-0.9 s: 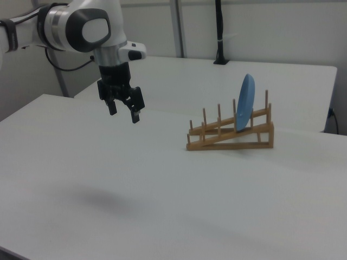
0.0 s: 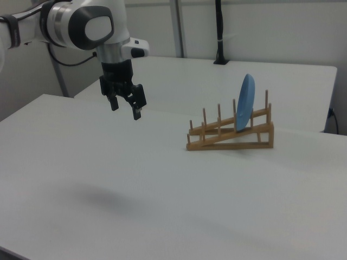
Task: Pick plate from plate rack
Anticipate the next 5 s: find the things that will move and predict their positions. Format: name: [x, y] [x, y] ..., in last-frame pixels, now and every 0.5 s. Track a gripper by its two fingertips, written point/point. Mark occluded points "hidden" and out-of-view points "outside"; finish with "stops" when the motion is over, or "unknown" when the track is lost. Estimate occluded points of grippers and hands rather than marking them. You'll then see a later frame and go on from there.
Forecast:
gripper: [138, 118]/[118, 110] [145, 111]/[125, 103] [175, 96]/[155, 88] [203, 88]/[184, 79] [225, 89]/[207, 82] [237, 98]/[221, 94] [249, 99]/[233, 95] [256, 104]/[241, 101] [253, 103]/[246, 101] [255, 101]/[249, 100] [257, 98]/[254, 97]

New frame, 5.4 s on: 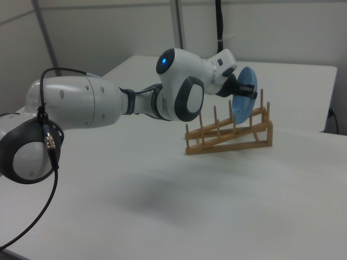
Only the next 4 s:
blue plate: [245, 95] [244, 84] [226, 84] [196, 92] [162, 114] [122, 161] [124, 174] [128, 186] [129, 189]
gripper: [256, 96]/[254, 96] [255, 86]/[254, 86] [251, 56]/[250, 56] [221, 75]/[219, 75] [170, 117]/[168, 116] [145, 163]/[143, 163] [164, 195]/[160, 193] [177, 166]/[152, 157] [151, 122]/[126, 118]

